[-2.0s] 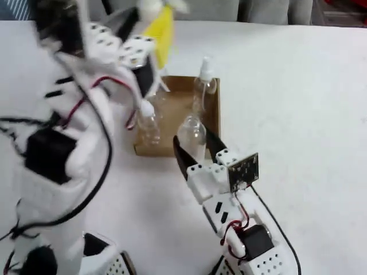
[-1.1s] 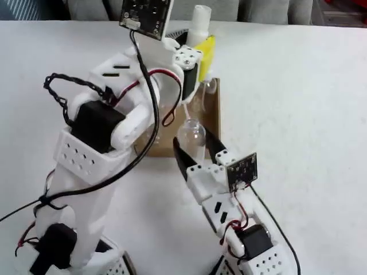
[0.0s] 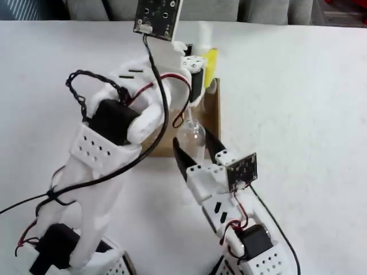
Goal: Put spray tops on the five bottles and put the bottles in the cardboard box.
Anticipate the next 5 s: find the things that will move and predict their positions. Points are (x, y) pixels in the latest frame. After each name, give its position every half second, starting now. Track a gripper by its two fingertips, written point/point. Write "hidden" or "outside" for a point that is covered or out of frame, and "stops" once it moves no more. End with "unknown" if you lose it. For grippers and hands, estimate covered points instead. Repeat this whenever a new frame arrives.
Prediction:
white spray top: (202, 46) (198, 77) (195, 102) (194, 113) (199, 112) (205, 109) (221, 103) (229, 96) (225, 89) (215, 81) (206, 76)
clear plastic bottle: (192, 144) (192, 144) (192, 144) (192, 145) (196, 143) (202, 140) (215, 130) (220, 117) (216, 110) (209, 106) (202, 103)
left gripper: (197, 44)/(217, 48) (192, 72)/(211, 77) (188, 102)/(207, 106) (187, 114)/(207, 119) (179, 116)/(203, 128) (164, 120)/(195, 141) (117, 116)/(155, 129) (102, 128)/(118, 132) (101, 137)/(106, 138) (100, 141)/(105, 141) (100, 144)/(104, 144)
right gripper: (174, 137)/(202, 127) (174, 139)/(202, 128) (174, 139)/(202, 128) (174, 139)/(203, 128) (179, 136)/(208, 127) (186, 131)/(216, 125) (199, 118)/(230, 114) (204, 108)/(238, 104) (201, 102)/(234, 97) (194, 97)/(224, 92) (188, 93)/(216, 89)

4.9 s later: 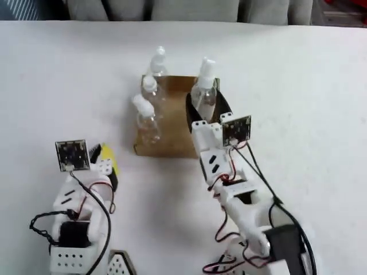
white spray top: (206, 76) (203, 78) (200, 87) (199, 90) (199, 90) (201, 89) (207, 91) (212, 94) stops
clear plastic bottle: (203, 103) (201, 105) (200, 112) (200, 114) (200, 114) (201, 114) (204, 115) (207, 117) stops
right gripper: (188, 93)/(216, 88) (186, 96)/(213, 91) (186, 103)/(212, 98) (186, 106)/(211, 101) (186, 105)/(211, 100) (188, 105)/(213, 99) (190, 104)/(218, 97) (191, 104)/(222, 97) (192, 106)/(222, 99) (192, 108)/(225, 101) (192, 108)/(232, 101)

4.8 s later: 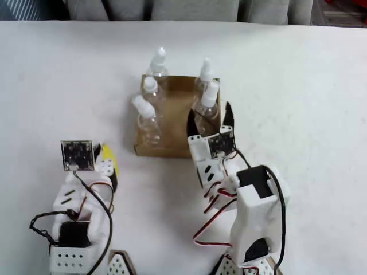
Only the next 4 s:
left gripper: (100, 144)/(104, 144) (100, 144)/(104, 144) (100, 144)/(104, 144) (100, 144)/(104, 144) (100, 144)/(104, 144) (101, 145)/(105, 145) (102, 153)/(106, 153) (102, 164)/(107, 163) (106, 173)/(110, 172)
right gripper: (192, 109)/(228, 101) (193, 107)/(240, 100) (210, 109)/(243, 105) (230, 112)/(244, 110) (239, 117)/(246, 117) (239, 130)/(245, 130) (238, 151)/(244, 152) (235, 177)/(241, 177) (234, 187)/(240, 188)

